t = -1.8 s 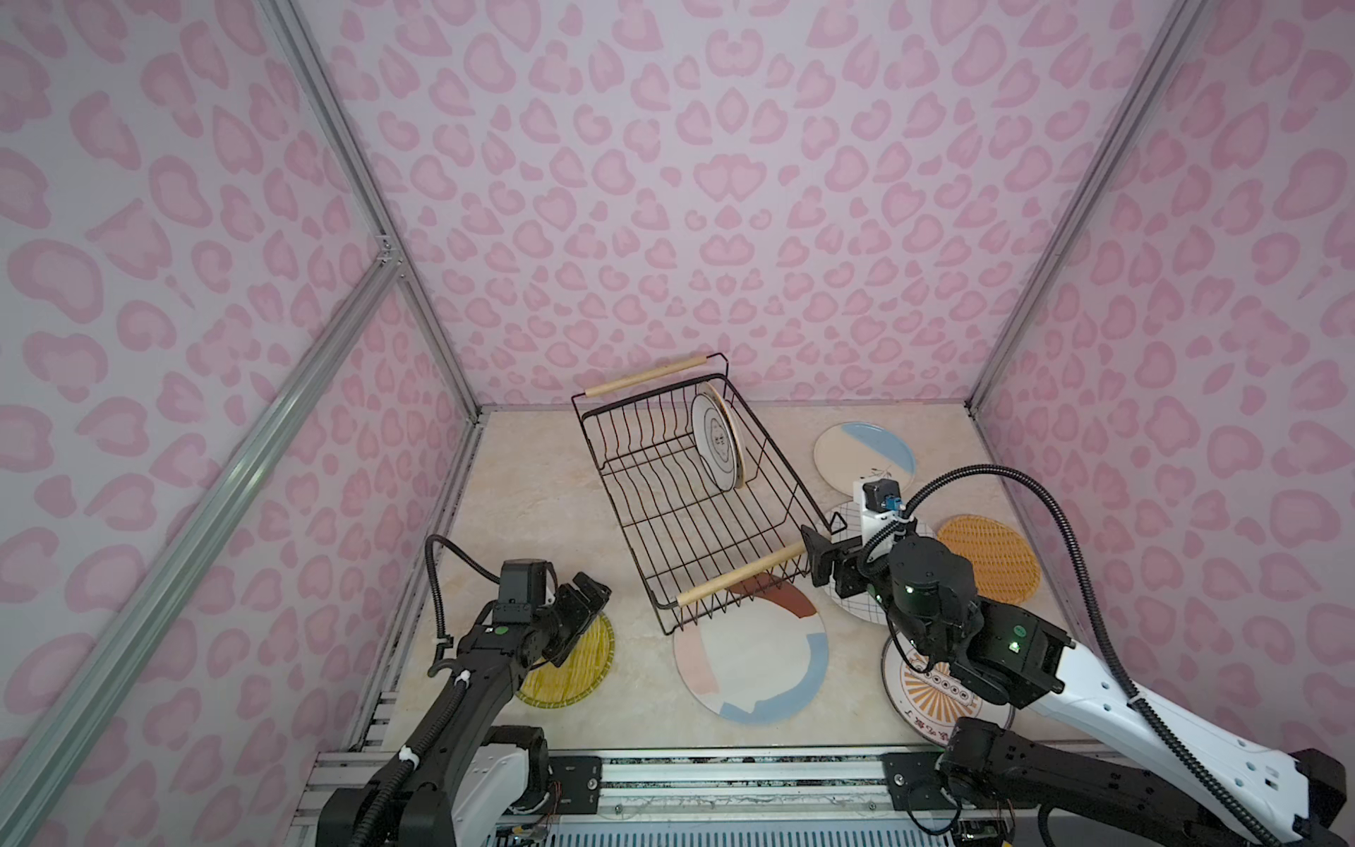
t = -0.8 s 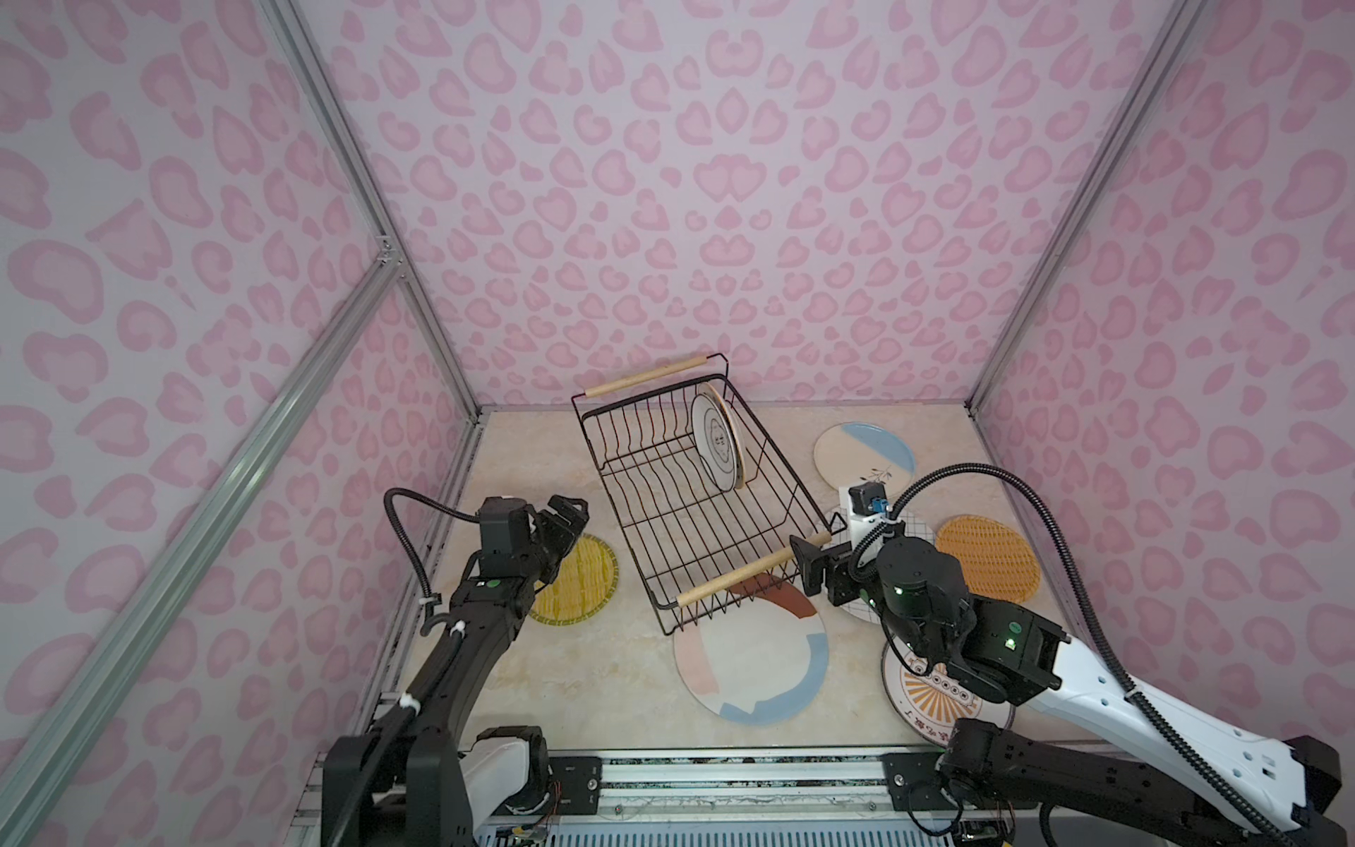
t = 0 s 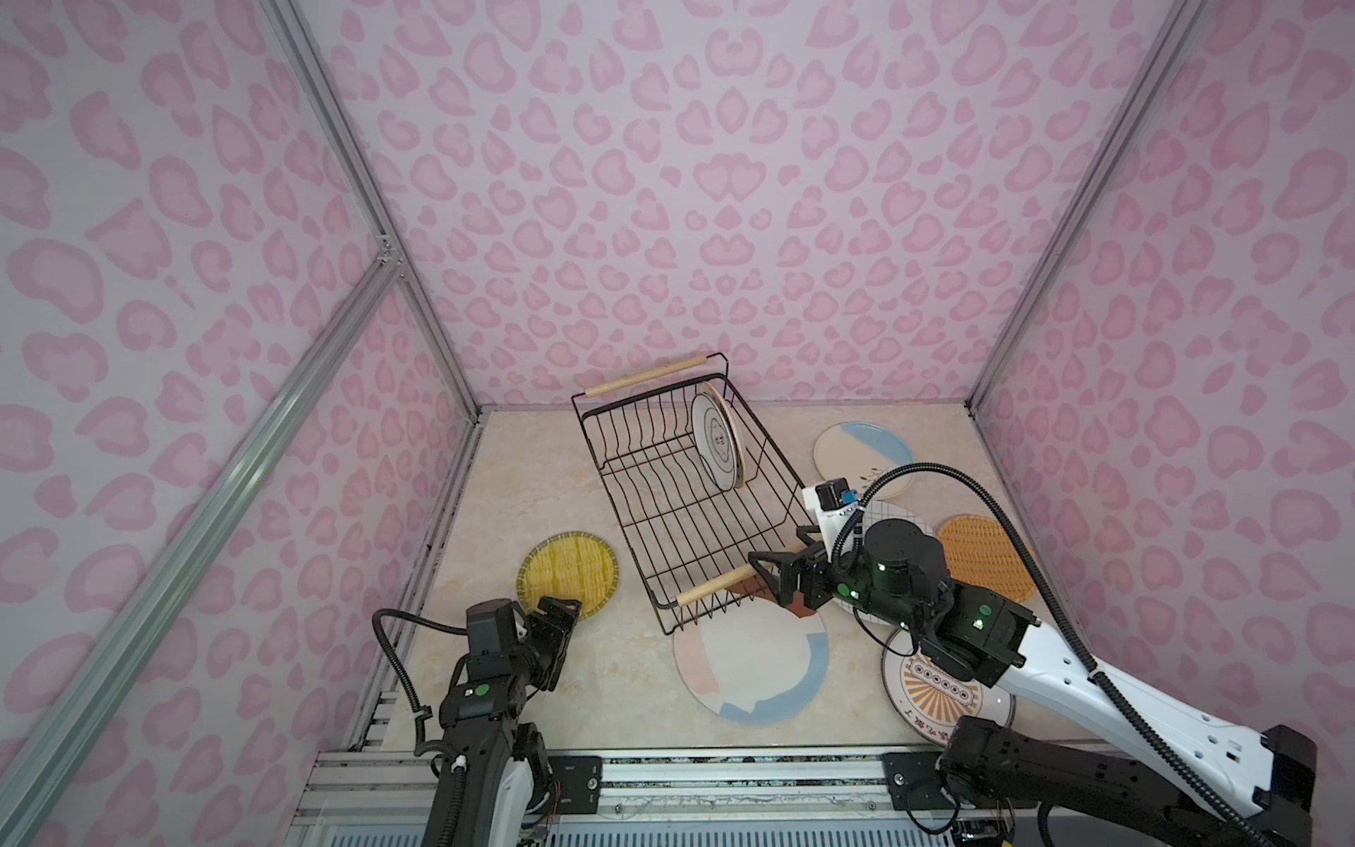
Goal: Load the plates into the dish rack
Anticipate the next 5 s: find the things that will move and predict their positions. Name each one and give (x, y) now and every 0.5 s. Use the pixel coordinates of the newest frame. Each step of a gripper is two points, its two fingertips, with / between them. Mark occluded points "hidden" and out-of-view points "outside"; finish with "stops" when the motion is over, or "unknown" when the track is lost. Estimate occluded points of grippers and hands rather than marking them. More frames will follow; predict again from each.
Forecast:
yellow woven plate: (567, 576) (567, 576) (567, 571) (567, 557) (508, 538) (542, 461) (650, 424) (703, 434) (710, 439) stops
robot's left gripper: (563, 651)/(578, 604) (571, 635)/(576, 601) (571, 615)/(572, 591) (565, 592)/(565, 589) (509, 574)/(510, 570) (508, 489)/(510, 485) (630, 445)/(632, 444) (671, 465)/(673, 463) stops
robot's right gripper: (751, 556)/(795, 532) (744, 560)/(785, 538) (739, 559)/(780, 538) (744, 558)/(785, 536) (754, 555)/(796, 533) (761, 540)/(804, 523) (765, 496)/(804, 492) (753, 457)/(787, 460) (755, 433)/(770, 437) (754, 437)/(761, 440) (756, 439)/(758, 440)

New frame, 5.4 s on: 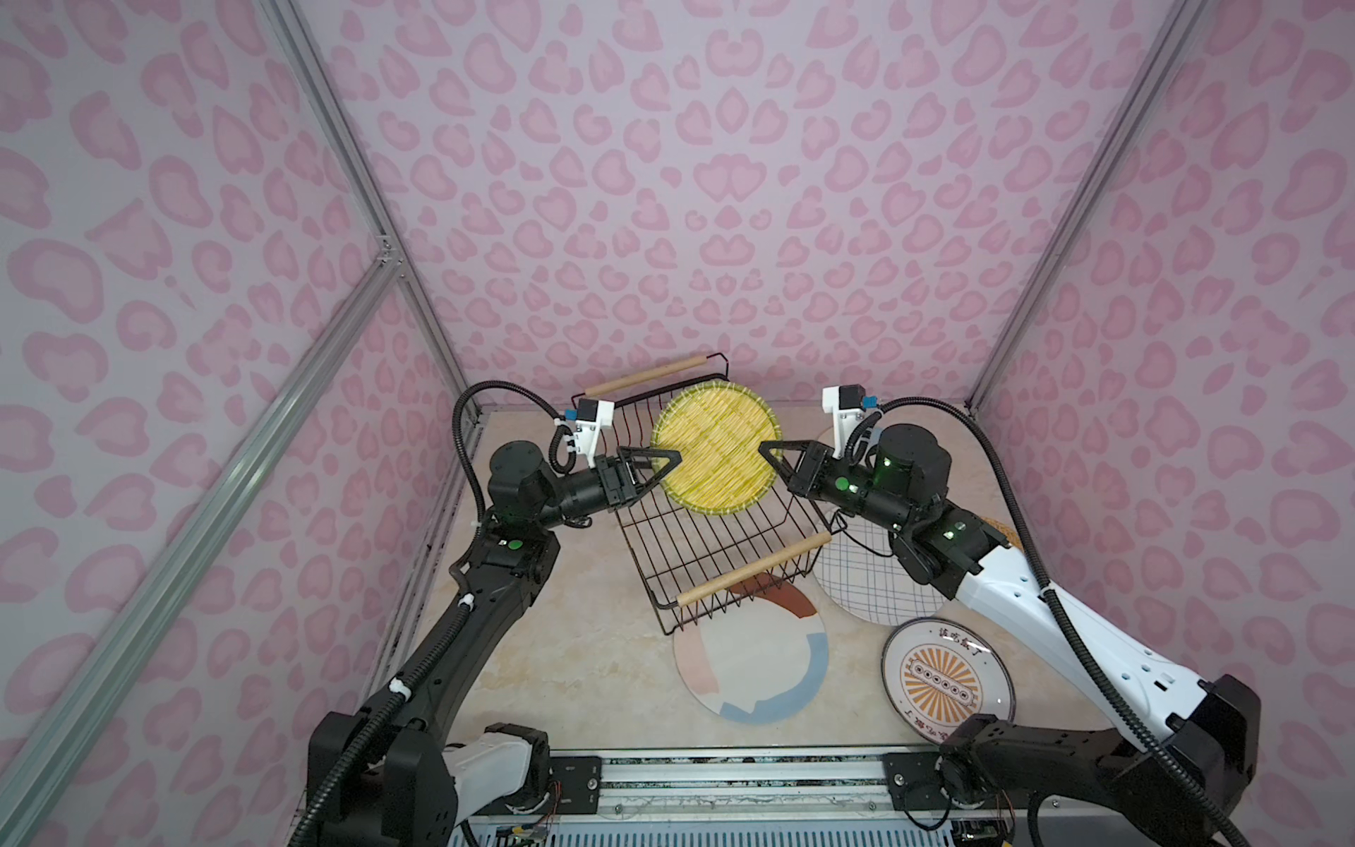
yellow woven plate: (716, 447) (726, 447) (739, 434) (701, 432) (695, 427) (700, 434) (703, 441) stops
robot's left gripper: (671, 468)/(679, 459) (659, 464)/(671, 471) (587, 495)/(628, 515) (553, 516)/(605, 518) (560, 517)/(609, 520) (567, 517)/(614, 521) (578, 516)/(622, 524) (585, 516)/(627, 526) stops
robot's right gripper: (761, 446)/(763, 447) (777, 444)/(778, 444) (782, 431)/(784, 431) (731, 418)/(735, 417) (706, 408)/(709, 407) (706, 423)/(708, 422) (710, 425)/(712, 424) (707, 432)/(710, 431) (707, 435)/(711, 433) (704, 434)/(715, 429) (699, 429)/(714, 422)

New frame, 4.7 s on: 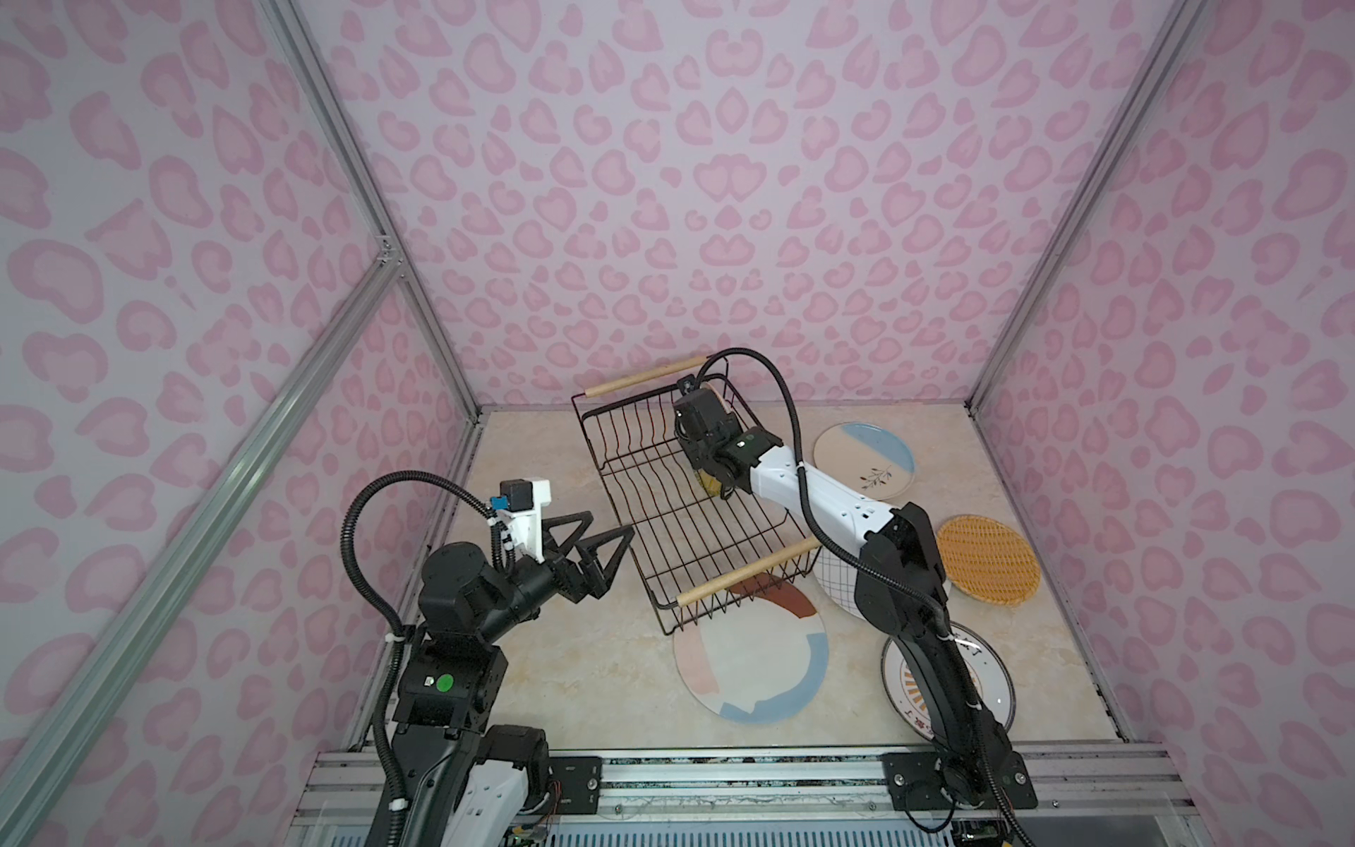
yellow woven plate: (709, 449) (709, 449) (709, 449) (709, 449) (709, 449) (708, 449) (700, 449) (674, 450) (637, 453) stops
black wire dish rack: (703, 493) (703, 493) (703, 493) (703, 493) (703, 493) (701, 494) (691, 495) (665, 495) (627, 500) stops
white plate with dark rings: hidden hidden (716, 440) (716, 440) (716, 440) (716, 440) (708, 440) (682, 442) (646, 445) stops
robot's left gripper: (592, 515)/(631, 529) (591, 515)/(631, 529) (587, 513)/(627, 524) (593, 513)/(628, 499) (593, 509)/(621, 495) (606, 501)/(614, 498) (601, 497)/(604, 496) (573, 496)/(575, 494) (535, 509)/(538, 507) stops
robot's right gripper: (702, 430)/(715, 424) (697, 421)/(714, 414) (698, 412)/(723, 401) (793, 433)/(831, 428) (781, 459)/(809, 456) (783, 467)/(797, 466) (774, 469)/(776, 468) (745, 457)/(747, 457) (710, 461)/(711, 461) stops

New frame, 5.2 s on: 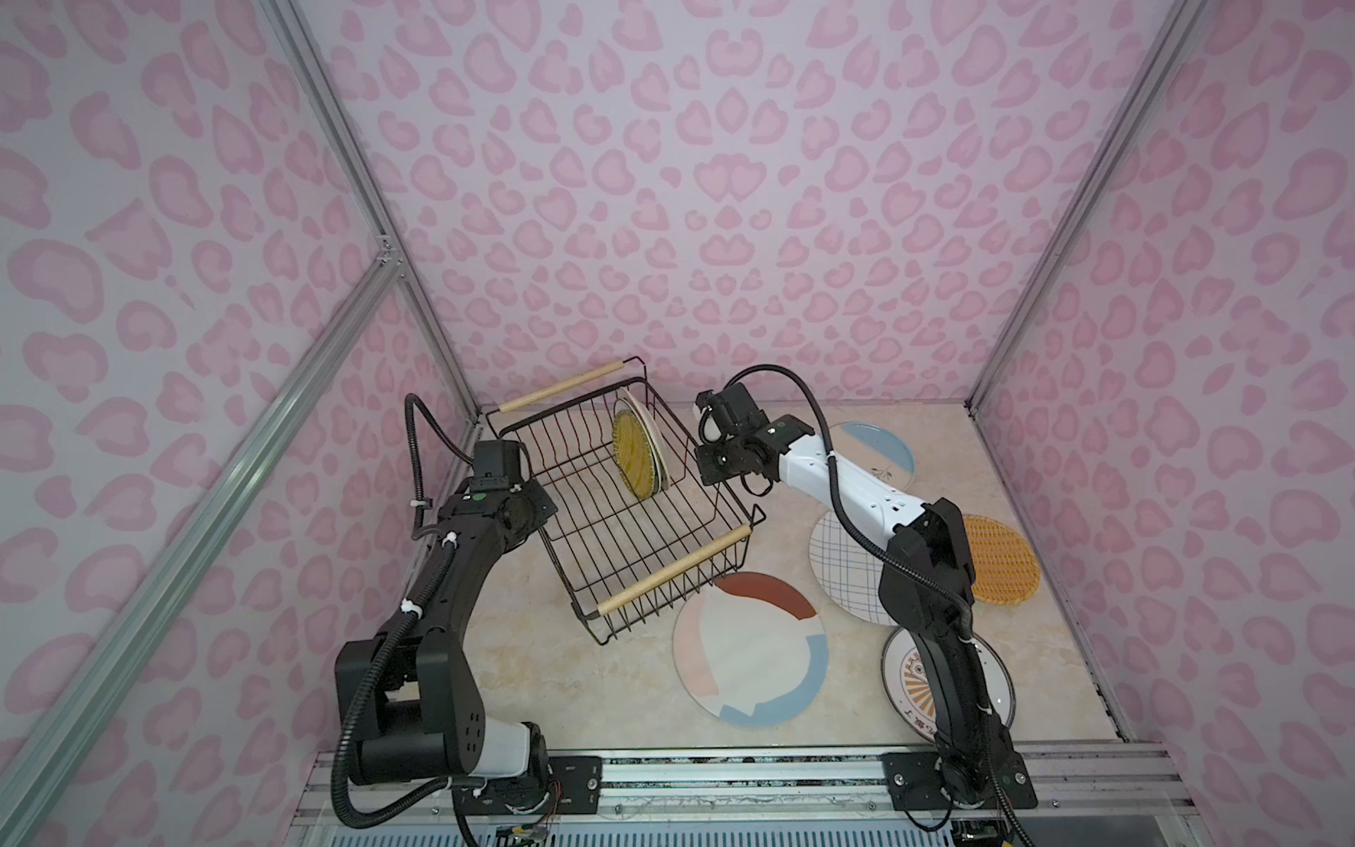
large multicolored plate: (749, 648) (749, 648) (749, 648) (749, 648) (749, 648) (749, 648) (749, 648) (756, 646) (763, 644) (773, 642) (777, 642)
robot's left gripper: (532, 515)/(535, 513) (528, 519)/(546, 503) (517, 488)/(552, 461) (602, 562)/(630, 549) (658, 639)/(693, 635) (673, 651)/(709, 647) (673, 665)/(712, 668) (674, 677)/(717, 678) (689, 676)/(733, 675) (700, 667)/(744, 666) (701, 666)/(745, 666)
robot's right gripper: (705, 463)/(707, 462) (710, 462)/(721, 460) (741, 432)/(771, 429) (809, 494)/(845, 496) (815, 563)/(849, 567) (801, 601)/(833, 606) (797, 602)/(829, 607) (803, 606)/(834, 613) (802, 610)/(832, 617) (812, 602)/(835, 612) (827, 605)/(838, 613)

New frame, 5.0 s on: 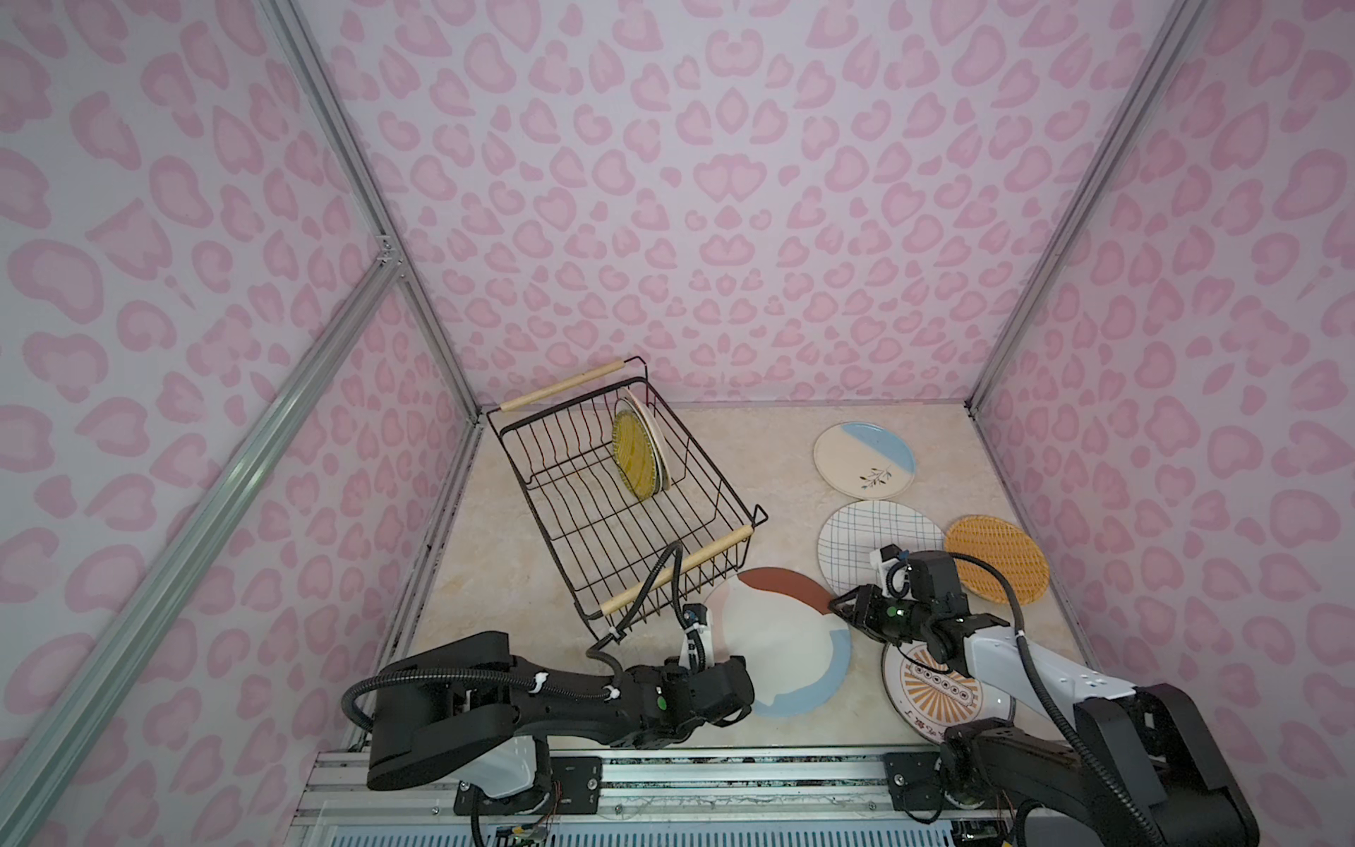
large multicolored plate: (777, 642) (781, 633) (785, 625) (808, 606) (834, 581) (838, 523) (801, 434) (721, 394) (652, 410) (628, 425) (622, 433)
robot's left gripper: (701, 666)/(745, 666) (707, 666)/(751, 666) (713, 667)/(760, 669) (727, 646)/(776, 650) (763, 601)/(816, 612) (719, 501)/(771, 507) (587, 493)/(638, 487) (544, 533)/(594, 519) (511, 558)/(568, 544) stops
robot's right gripper: (827, 605)/(838, 613) (819, 613)/(824, 617) (825, 598)/(826, 599) (850, 586)/(851, 587) (875, 565)/(876, 566) (919, 515)/(920, 516) (880, 425)/(882, 425) (740, 370)/(742, 370) (656, 387)/(658, 386) (635, 410)/(636, 409) (625, 413)/(627, 413)

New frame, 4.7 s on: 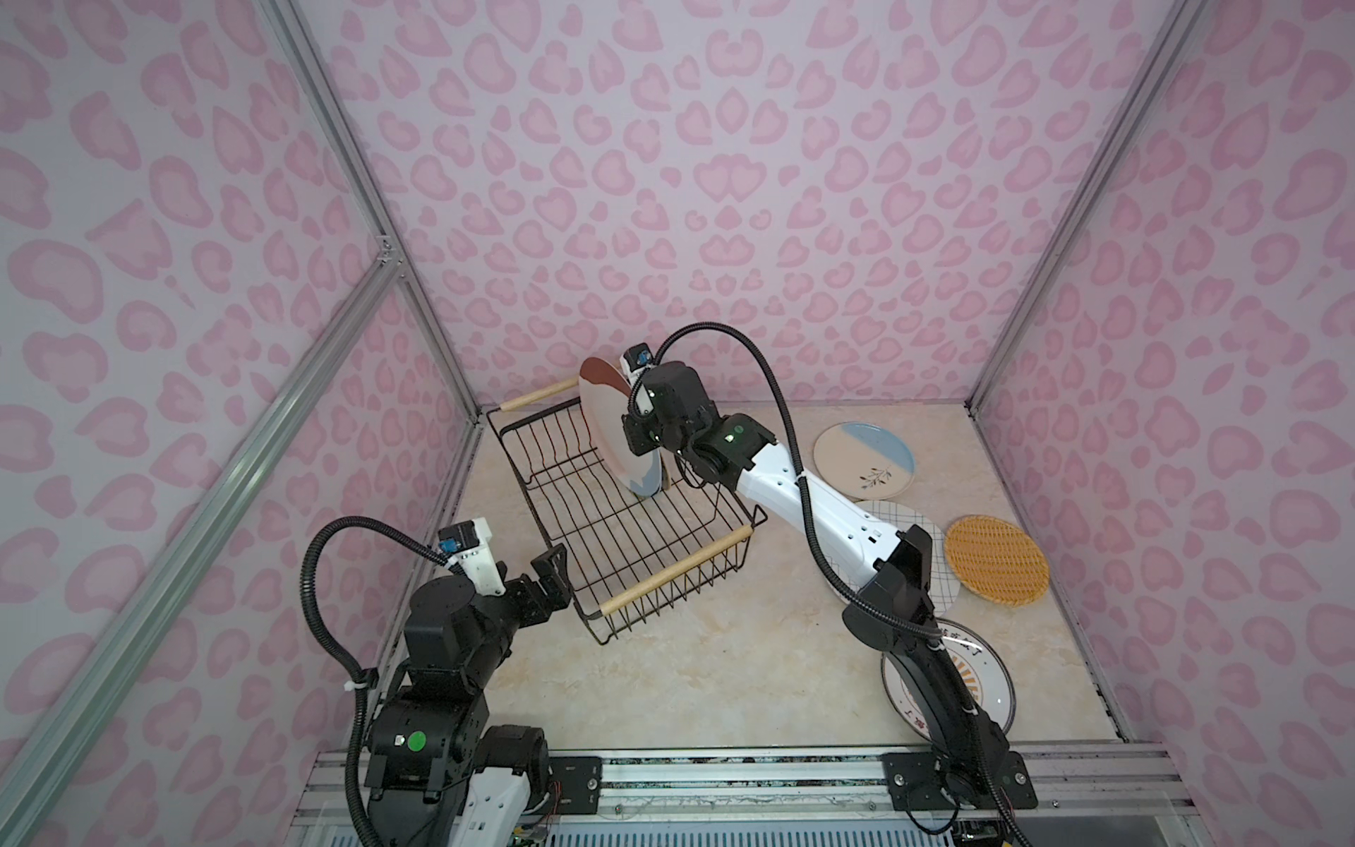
yellow woven plate: hidden hidden hidden hidden (633, 453) (633, 453) (633, 453) (633, 453) (636, 453) (642, 453) (667, 453)
large multicolored plate: (622, 428) (622, 436) (622, 443) (622, 443) (622, 443) (622, 443) (622, 443) (622, 443) (626, 443) (631, 443) (657, 444)
white plate with dark rings: hidden hidden (641, 447) (641, 447) (641, 447) (641, 447) (641, 447) (641, 447) (644, 446) (648, 445) (673, 445)
robot's left gripper: (506, 563)/(563, 547) (511, 563)/(567, 547) (513, 563)/(568, 547) (514, 563)/(569, 548) (514, 563)/(569, 548) (518, 565)/(570, 544) (518, 555)/(555, 528) (529, 547)/(549, 531) (539, 540)/(547, 534) (545, 537)/(548, 535) (574, 526)/(577, 524)
robot's right gripper: (630, 408)/(632, 407) (627, 417)/(628, 416) (627, 422)/(629, 422) (621, 427)/(628, 424) (613, 411)/(628, 405) (645, 395)/(680, 381) (717, 442)/(749, 432) (702, 458)/(729, 449) (698, 467)/(716, 460) (710, 464)/(712, 463) (746, 474)/(747, 474)

